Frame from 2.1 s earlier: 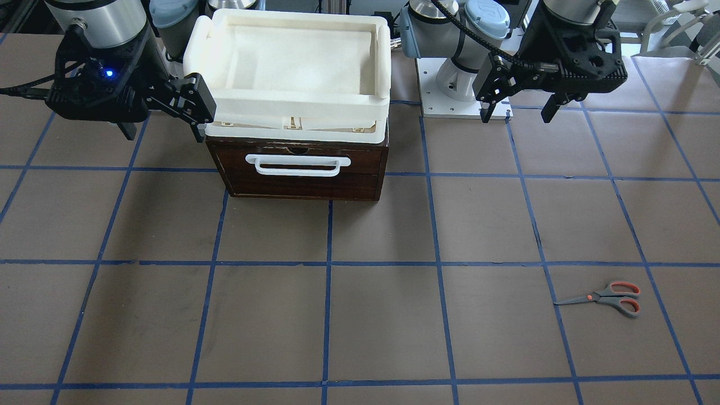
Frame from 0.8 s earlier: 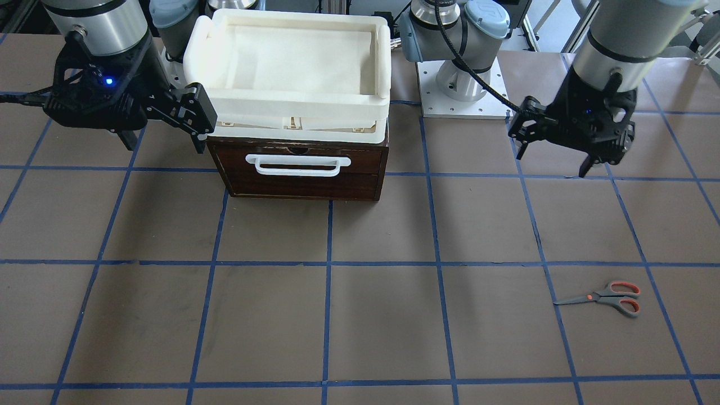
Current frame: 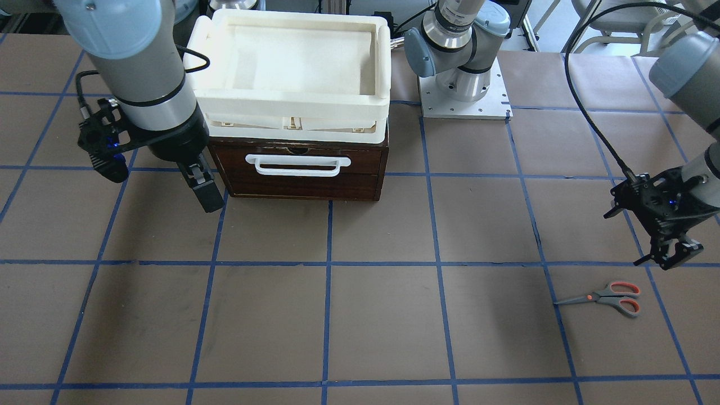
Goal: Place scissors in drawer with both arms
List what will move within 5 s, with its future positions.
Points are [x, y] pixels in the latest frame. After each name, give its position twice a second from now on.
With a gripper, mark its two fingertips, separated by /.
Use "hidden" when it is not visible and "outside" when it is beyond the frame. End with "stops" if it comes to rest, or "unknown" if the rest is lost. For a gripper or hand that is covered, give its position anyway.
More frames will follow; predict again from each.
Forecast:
orange and grey scissors: [608, 298] [608, 298] [608, 298] [608, 298] [608, 298] [608, 298] [612, 301] [620, 303] [630, 305] [629, 304] [615, 293]
robot's left gripper: [635, 262]/[607, 219] [639, 300]/[619, 258] [626, 321]/[609, 281] [609, 319]/[595, 280] [606, 320]/[593, 282] [603, 317]/[594, 286] [610, 313]/[605, 298] [614, 313]/[609, 298] [628, 313]/[622, 298] [626, 311]/[619, 296] [618, 311]/[612, 295]
robot's right gripper: [214, 204]/[193, 161] [262, 214]/[255, 168] [290, 220]/[288, 176] [296, 219]/[296, 175] [294, 210]/[295, 166] stops

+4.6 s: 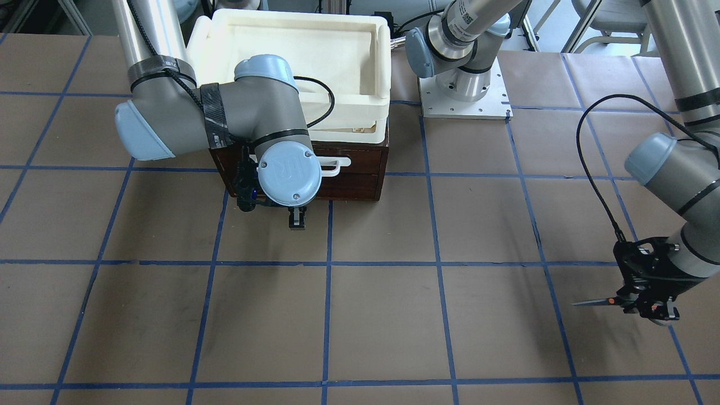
orange and grey scissors: [629, 304] [613, 291] [597, 278] [572, 238] [553, 213] [538, 199] [522, 184] [516, 180] stops
wooden drawer with white handle: [299, 144] [299, 149] [298, 153] [297, 160] [297, 167] [296, 174] [295, 182] [294, 188] [294, 193] [293, 197] [293, 199]
robot's left gripper: [625, 311]/[619, 296] [617, 311]/[611, 295] [594, 294]/[588, 277] [569, 244]/[563, 227] [534, 212]/[529, 195] [513, 185]/[508, 170] [510, 181]/[504, 166] [508, 188]/[503, 173] stops
robot's right gripper: [296, 207]/[297, 166] [298, 208]/[298, 167] [302, 222]/[299, 180] [302, 234]/[297, 191] [299, 248]/[294, 204] [297, 257]/[291, 213] [295, 267]/[289, 222] [292, 276]/[285, 230] [288, 283]/[281, 237] [288, 290]/[280, 244] [286, 293]/[277, 247]

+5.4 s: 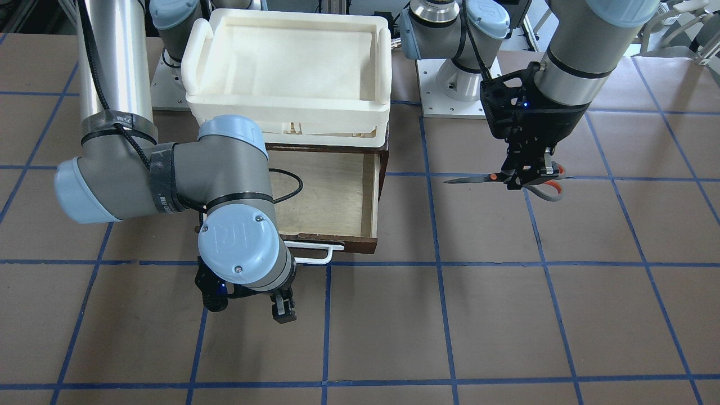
orange and grey scissors: [516, 181] [511, 181] [507, 180] [489, 181] [429, 184] [368, 187] [318, 189] [313, 191] [309, 193] stops
robot's left gripper: [511, 188]/[505, 173] [511, 188]/[506, 173] [511, 188]/[505, 173] [481, 190]/[475, 175] [403, 184]/[400, 170] [346, 194]/[344, 180] [312, 195]/[311, 181] [306, 197]/[305, 183] [304, 199]/[303, 186] stops
robot's right gripper: [285, 298]/[277, 251] [284, 297]/[275, 251] [267, 279]/[247, 233] [212, 255]/[173, 221] [182, 229]/[131, 204] [192, 208]/[131, 198] [196, 206]/[136, 199] [174, 207]/[114, 200] [171, 201]/[112, 193] stops

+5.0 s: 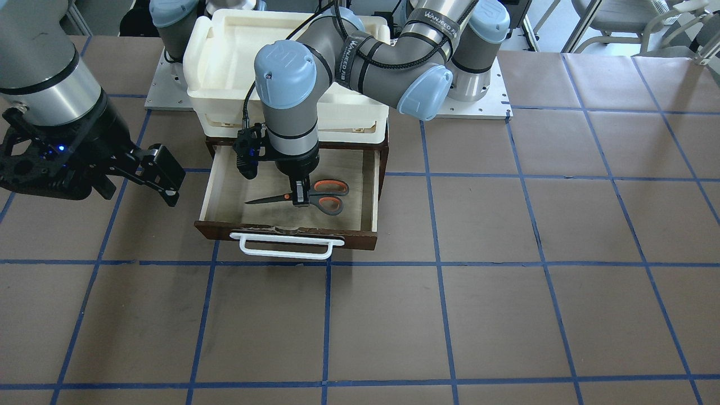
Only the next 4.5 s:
robot's left gripper: [302, 204]/[301, 190] [294, 211]/[294, 196] [290, 215]/[289, 183] [288, 218]/[288, 180] [315, 212]/[310, 172] [397, 181]/[383, 138] [499, 158]/[479, 112] [560, 134]/[513, 97] [542, 131]/[486, 113] [507, 144]/[451, 138]
robot's right gripper: [173, 200]/[115, 193] [177, 196]/[119, 189] [177, 193]/[119, 185] [169, 195]/[110, 185] [175, 190]/[116, 181] [185, 185]/[125, 177] [186, 179]/[125, 171] [187, 176]/[126, 168] [186, 173]/[125, 165] [188, 164]/[127, 157]

